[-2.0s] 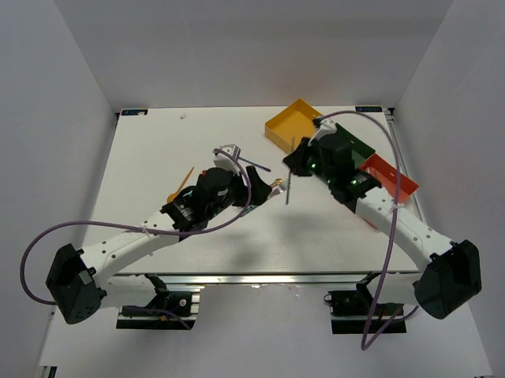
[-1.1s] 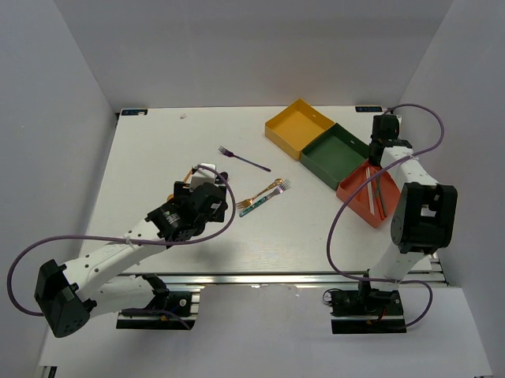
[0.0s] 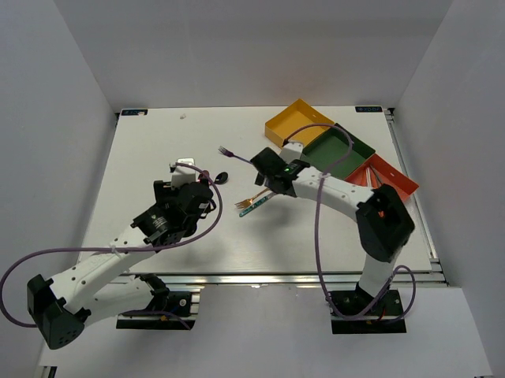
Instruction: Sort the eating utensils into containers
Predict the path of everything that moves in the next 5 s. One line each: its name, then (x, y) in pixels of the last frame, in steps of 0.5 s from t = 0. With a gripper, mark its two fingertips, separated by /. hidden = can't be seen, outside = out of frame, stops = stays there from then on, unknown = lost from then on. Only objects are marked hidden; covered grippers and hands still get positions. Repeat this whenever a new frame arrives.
teal-handled silver fork: (265, 198) (265, 199) (267, 202) (284, 202) (324, 156) (341, 151) (339, 163) (339, 163) (339, 163) (339, 163) hidden
gold fork: (260, 193) (259, 193) (257, 191) (257, 191) (257, 191) (257, 191) (257, 191) (257, 191) (258, 192) (264, 191) (289, 157)
robot's right gripper: (267, 180)/(289, 187) (265, 192)/(276, 198) (269, 197)/(271, 199) (281, 199)/(283, 200) (322, 150)/(325, 150) (341, 143)/(345, 143) (304, 135)/(327, 138) (252, 180)/(274, 184) (255, 190)/(262, 192) (263, 199)/(263, 199) (292, 153)/(292, 153)

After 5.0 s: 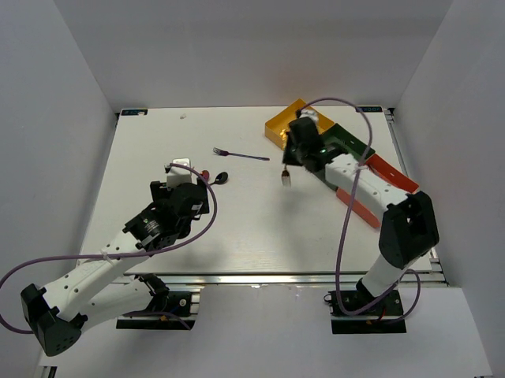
gold fork: (285, 158) (329, 151) (330, 158) stops
purple fork: (241, 155) (241, 155) (241, 155) (241, 155) (241, 155) (241, 155) (241, 155) (239, 158) (241, 167) (257, 192) (265, 191)
robot's left gripper: (170, 197)/(199, 194) (170, 197)/(200, 195) (176, 198)/(205, 197) (214, 164)/(234, 150) (224, 166)/(237, 150) (229, 158)/(239, 144) (229, 158)/(235, 152) (231, 157)/(232, 156) (237, 163)/(238, 162) (256, 186)/(257, 186) (262, 181)/(263, 181)
robot's right gripper: (286, 157)/(286, 157) (332, 148)/(332, 148) (331, 141)/(347, 142) (323, 162)/(347, 167) (314, 181)/(335, 185) (309, 181)/(329, 183) (308, 180)/(328, 182) (309, 179)/(329, 180) (308, 180)/(328, 181) (300, 188)/(316, 188) (300, 187)/(314, 189)

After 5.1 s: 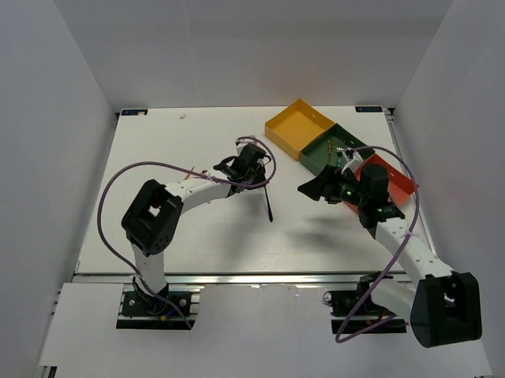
purple fork: (266, 191) (271, 188) (278, 187) (285, 186) (303, 174) (330, 155) (334, 156) stops
robot's left gripper: (263, 180)/(264, 180) (267, 176)/(268, 176) (275, 177)/(276, 177) (276, 176)/(280, 175) (220, 162)/(247, 157) (178, 196)/(206, 196) (176, 197)/(204, 196) (177, 184)/(202, 177) (199, 178)/(214, 177) (203, 183)/(213, 184) (199, 182)/(210, 182)
robot's right gripper: (299, 187)/(313, 189) (284, 206)/(297, 203) (273, 198)/(286, 192) (277, 190)/(277, 190) (320, 158)/(320, 158) (343, 149)/(343, 149) (334, 143)/(352, 145) (307, 156)/(327, 157) (301, 177)/(318, 178) stops

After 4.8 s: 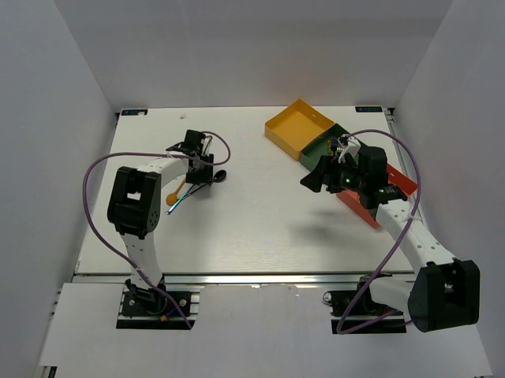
black spoon: (203, 186) (204, 187) (214, 191) (226, 199) (247, 179) (281, 113) (290, 97) (293, 110) (294, 126) (301, 131) (301, 131)
iridescent spoon: (188, 194) (186, 193) (198, 194) (202, 192) stops
robot's left gripper: (199, 183)/(210, 183) (204, 182)/(212, 183) (218, 186)/(222, 186) (227, 189)/(228, 190) (242, 180)/(244, 179) (286, 99)/(287, 99) (291, 83)/(292, 83) (291, 104)/(292, 104) (290, 110)/(308, 113) (260, 106)/(284, 101) (198, 166)/(218, 156)
robot's right gripper: (301, 180)/(319, 179) (302, 180)/(319, 178) (302, 179)/(320, 176) (303, 179)/(320, 177) (307, 176)/(326, 174) (321, 170)/(343, 172) (319, 179)/(338, 181) (319, 181)/(339, 182) (319, 182)/(339, 183) (317, 187)/(337, 188) (315, 194)/(335, 196)

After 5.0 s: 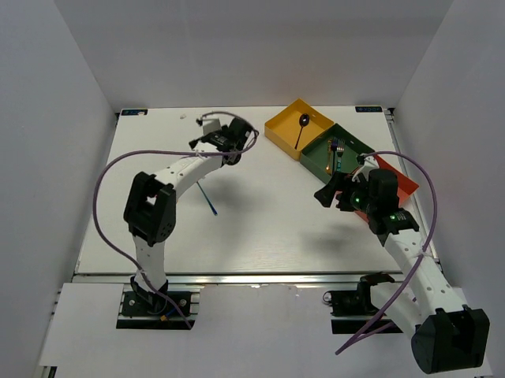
iridescent spoon: (202, 191) (202, 191) (202, 191) (207, 194) (215, 200) (213, 208) (211, 209) (211, 208) (235, 200) (248, 202) (255, 193)
robot's left gripper: (200, 161)/(220, 150) (191, 190)/(206, 183) (198, 189)/(205, 185) (203, 189)/(203, 189) (213, 198)/(213, 198) (223, 192)/(223, 192) (204, 194)/(219, 190) (207, 199)/(211, 198) (229, 191)/(229, 191) (248, 188)/(248, 188) (234, 185)/(256, 175)
robot's right gripper: (316, 193)/(336, 196) (313, 198)/(333, 199) (312, 199)/(331, 200) (310, 198)/(328, 200) (301, 199)/(316, 200) (269, 212)/(282, 211) (264, 208)/(280, 210) (266, 208)/(282, 209) (255, 217)/(270, 213) (247, 213)/(262, 206) (249, 205)/(249, 205)

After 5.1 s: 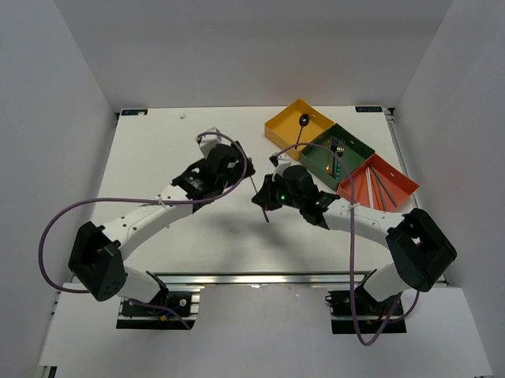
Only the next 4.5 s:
iridescent spoon: (256, 191) (300, 118) (296, 126) stops
orange spoon: hidden hidden (180, 187) (180, 187) (180, 187) (190, 187) (226, 198) (249, 196) (261, 178) hidden
robot's left gripper: (227, 175)/(250, 164) (181, 166)/(209, 156) (164, 172)/(191, 163) (160, 168)/(186, 163) (171, 186)/(190, 184) (185, 187)/(185, 187) (233, 203)/(233, 203) (254, 197)/(254, 197) (244, 193)/(262, 194) (197, 187)/(222, 188)
robot's right gripper: (253, 199)/(253, 199) (296, 125)/(296, 125) (291, 121)/(305, 122) (296, 122)/(318, 124) (295, 169)/(314, 167) (295, 165)/(314, 162) (282, 181)/(296, 185) (255, 181)/(269, 184) (253, 176)/(253, 176) (298, 101)/(298, 101)

